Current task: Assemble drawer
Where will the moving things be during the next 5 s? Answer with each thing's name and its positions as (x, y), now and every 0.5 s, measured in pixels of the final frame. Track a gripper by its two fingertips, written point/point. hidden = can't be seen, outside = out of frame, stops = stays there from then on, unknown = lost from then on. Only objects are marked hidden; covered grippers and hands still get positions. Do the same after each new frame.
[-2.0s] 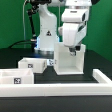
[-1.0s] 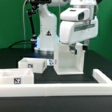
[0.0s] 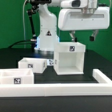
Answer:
white drawer housing: (69, 58) (69, 58) (69, 58) (69, 58) (68, 59) (68, 60) (66, 63) (70, 67) (72, 68) (77, 67) (79, 66)
gripper: (76, 41)/(91, 40) (73, 41)/(87, 41) (74, 48)/(87, 47) (78, 48)/(83, 48) (80, 48)/(81, 48) (79, 48)/(80, 48) (79, 52)/(80, 51) (85, 55)/(86, 55) (87, 56)/(88, 56) (92, 56)/(94, 56) (92, 56)/(93, 56)

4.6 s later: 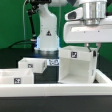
white drawer housing: (78, 67) (79, 66) (82, 66) (86, 67) (88, 68) (89, 69) (90, 69) stops
gripper: (93, 56)/(94, 56) (91, 56)/(92, 56) (89, 56)/(90, 57) (89, 57)/(89, 57) (92, 60)/(93, 60) (92, 60)/(94, 61) (87, 51)/(98, 53) (78, 44)/(95, 44) (70, 45)/(91, 44) (64, 46)/(84, 44) (37, 52)/(56, 49)

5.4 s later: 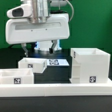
white drawer with knob: (17, 79) (17, 79) (17, 79) (17, 79) (17, 79) (20, 77) (25, 73) (24, 71) (31, 72) (38, 73) (44, 73)
gripper: (30, 56)/(49, 53) (22, 64)/(41, 62) (20, 75)/(38, 73) (20, 80)/(38, 78) (30, 79)/(32, 78) (31, 79)/(32, 78) (36, 71)/(37, 71) (34, 70)/(35, 70) (35, 68)/(35, 68) (33, 69)/(34, 68) (41, 70)/(41, 70)

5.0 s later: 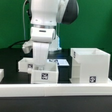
white drawer with knob: (44, 73) (47, 75) (54, 77) (56, 77) (58, 78) (60, 78) (63, 78) (64, 78) (66, 78) (69, 78) (70, 79)
gripper: (41, 70)/(41, 70) (41, 72)/(41, 71) (50, 73)/(50, 73) (50, 74)/(50, 74) (53, 75)/(53, 75) (54, 75)/(53, 75) (55, 76)/(55, 75) (56, 76)/(56, 75) (57, 76)/(57, 75) (61, 76)/(61, 75) (62, 76)/(61, 76)

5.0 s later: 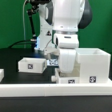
white drawer with knob: (70, 79) (70, 79) (70, 79) (70, 79) (70, 79) (70, 79) (70, 79) (71, 79) (78, 79) (84, 79) (87, 79)
gripper: (62, 76)/(61, 76) (63, 76)/(61, 71) (60, 66)/(58, 61) (50, 66)/(48, 61) (42, 74)/(39, 67) (48, 80)/(45, 72) (53, 81)/(51, 73) (55, 82)/(52, 74) (64, 82)/(60, 74) (73, 81)/(69, 73) (61, 80)/(57, 71)

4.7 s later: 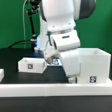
gripper: (72, 81)/(68, 73) (52, 78)/(50, 70) (38, 65)/(40, 59) (36, 59)/(39, 54) (32, 59)/(41, 54) (26, 57)/(40, 54) (26, 57)/(42, 55) (31, 57)/(46, 57) (35, 60)/(50, 60) (38, 66)/(52, 66) (41, 67)/(50, 67)

